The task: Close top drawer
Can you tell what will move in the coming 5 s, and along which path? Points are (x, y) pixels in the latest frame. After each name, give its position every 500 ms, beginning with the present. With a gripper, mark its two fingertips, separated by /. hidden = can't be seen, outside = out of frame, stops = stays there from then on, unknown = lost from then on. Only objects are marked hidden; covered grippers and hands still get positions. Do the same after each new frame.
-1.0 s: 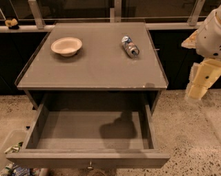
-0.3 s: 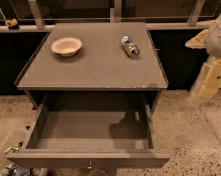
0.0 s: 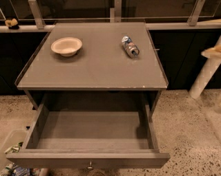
robot gripper: (201, 54)/(216, 112) (212, 74)/(215, 134) (201, 95)/(198, 156) (184, 114)/(184, 163) (168, 132)/(170, 171) (159, 143)/(162, 175) (166, 146)/(167, 175) (171, 151)/(172, 175) outside (147, 173)/(153, 175) (149, 167)/(154, 175)

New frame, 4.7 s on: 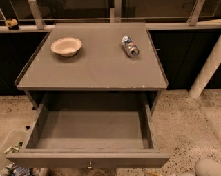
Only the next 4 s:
grey top drawer: (92, 130) (92, 130) (92, 129) (92, 124) (94, 116) (95, 109) (95, 109) (96, 102) (97, 98)
robot gripper: (145, 171)/(151, 175) (151, 165)/(155, 175) (157, 160)/(159, 175) (156, 154)/(156, 175) (153, 145)/(153, 175) (150, 136)/(150, 175) (148, 133)/(148, 173) (148, 122)/(146, 163) (145, 114)/(144, 155)

